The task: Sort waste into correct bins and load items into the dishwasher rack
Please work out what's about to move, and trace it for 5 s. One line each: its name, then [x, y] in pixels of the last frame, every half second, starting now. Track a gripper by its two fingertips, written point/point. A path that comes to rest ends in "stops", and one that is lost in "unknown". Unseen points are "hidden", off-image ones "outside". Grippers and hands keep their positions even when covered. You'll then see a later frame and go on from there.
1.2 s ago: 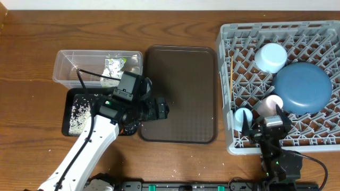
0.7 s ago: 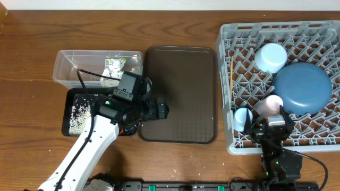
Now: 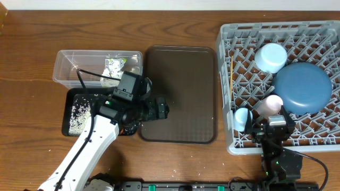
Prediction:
robot's left gripper: [143, 113]/[167, 110] [143, 113]/[167, 110] [143, 113]/[167, 110] [143, 113]/[167, 110] [126, 106]/[152, 104] [112, 125]/[138, 125] [115, 116]/[139, 118] [121, 110]/[143, 112] [102, 111]/[124, 107] [97, 108]/[125, 109] [99, 108]/[127, 110]

